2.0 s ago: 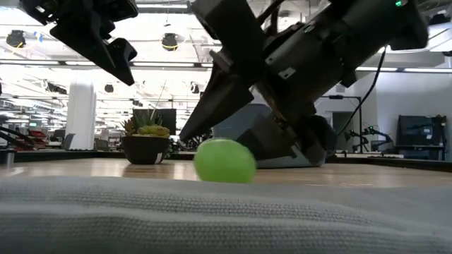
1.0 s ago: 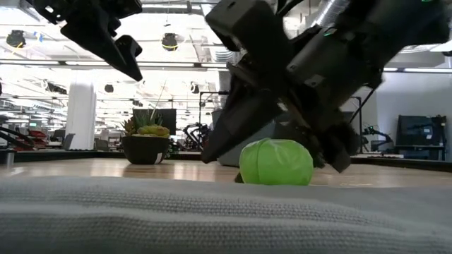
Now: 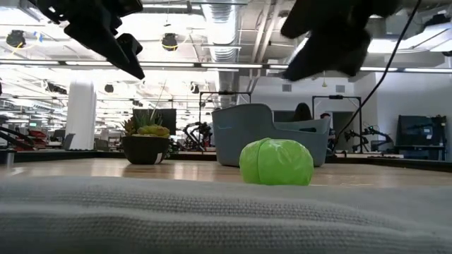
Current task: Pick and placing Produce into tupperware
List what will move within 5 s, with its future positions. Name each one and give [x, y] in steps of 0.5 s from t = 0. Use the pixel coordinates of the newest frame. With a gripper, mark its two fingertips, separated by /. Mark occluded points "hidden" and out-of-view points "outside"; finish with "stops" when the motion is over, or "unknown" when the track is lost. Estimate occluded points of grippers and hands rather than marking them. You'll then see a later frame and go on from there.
green toy cabbage: [276, 164] [276, 164] [276, 164] [276, 164] [276, 164] [276, 164] [276, 164] [276, 164] [276, 164] [274, 164] [266, 155]
robot's left gripper: [143, 77]/[127, 66] [140, 79]/[126, 68] [141, 80]/[129, 69] [142, 81]/[131, 71] [141, 81]/[130, 71] [142, 81]/[132, 73] [142, 82]/[131, 74] [138, 85]/[127, 77] stops
robot's right gripper: [286, 39]/[289, 80] [277, 91]/[277, 121] [279, 89]/[268, 118] [284, 93]/[268, 125] [262, 97]/[255, 127] [274, 91]/[258, 128] [269, 103]/[253, 129] [272, 173]/[251, 179] [279, 182]/[263, 184] [279, 183]/[268, 186] [269, 176]/[267, 182]

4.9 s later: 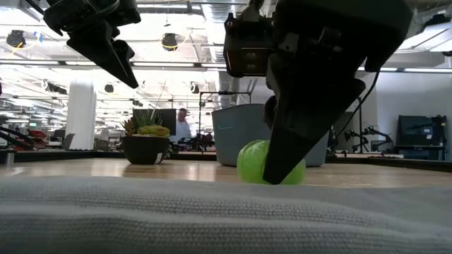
green toy cabbage: [271, 164] [246, 123] [251, 68] [266, 71] [281, 74] [295, 77] [284, 95] [279, 119] hidden hidden hidden
robot's left gripper: [137, 86]/[126, 79] [136, 86]/[125, 79] [135, 88]/[121, 82] [137, 86]/[123, 81] [142, 82]/[130, 75] [144, 81]/[133, 75] [146, 80]/[138, 74] [160, 72]/[158, 64] [159, 74]/[160, 67] [159, 74]/[161, 67] [163, 68]/[168, 62]
robot's right gripper: [271, 182]/[267, 185] [237, 131]/[249, 144] [234, 73]/[252, 87] [280, 50]/[298, 57] [292, 55]/[310, 57] [286, 79]/[304, 83] [272, 95]/[289, 102] [262, 119]/[277, 128] [251, 131]/[264, 139] [248, 127]/[264, 139] [248, 66]/[257, 82]

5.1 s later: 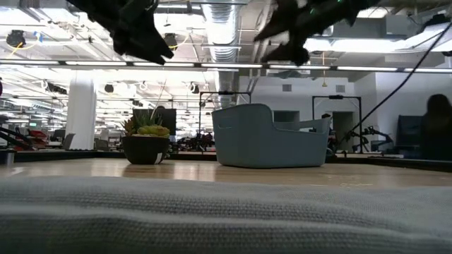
robot's left gripper: [165, 63]/[172, 57] [160, 38]/[172, 42] [191, 8]/[195, 0] [152, 8]/outside [118, 20]/[123, 7] [116, 18]/[120, 5] [116, 32]/[119, 20] [117, 29]/[118, 15] [110, 13]/outside [102, 5]/outside outside
robot's right gripper: [252, 48]/[260, 66] [286, 6]/[289, 30] outside outside outside/[335, 4] outside/[344, 13] [363, 4]/[343, 31] outside/[345, 27] outside/[356, 7] outside/[370, 1] outside/[368, 4]

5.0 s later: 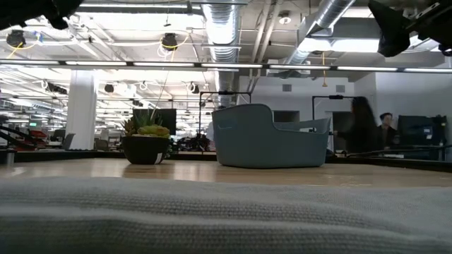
robot's left gripper: outside outside [114, 19]/[107, 4] [120, 58]/[117, 51] [119, 66]/[118, 61] [114, 50]/[95, 36] [116, 57]/[97, 46] [119, 66]/[102, 57] stops
robot's right gripper: outside/[368, 4] outside/[367, 3] outside/[366, 6] [393, 39]/[361, 64] [400, 48]/[366, 71] stops

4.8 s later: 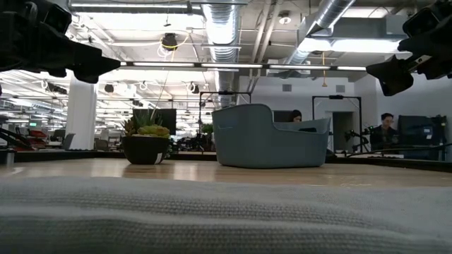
robot's right gripper: [401, 47]/[367, 72] [402, 49]/[367, 71] [402, 55]/[365, 67] [369, 66]/[352, 76] [375, 64]/[354, 76] stops

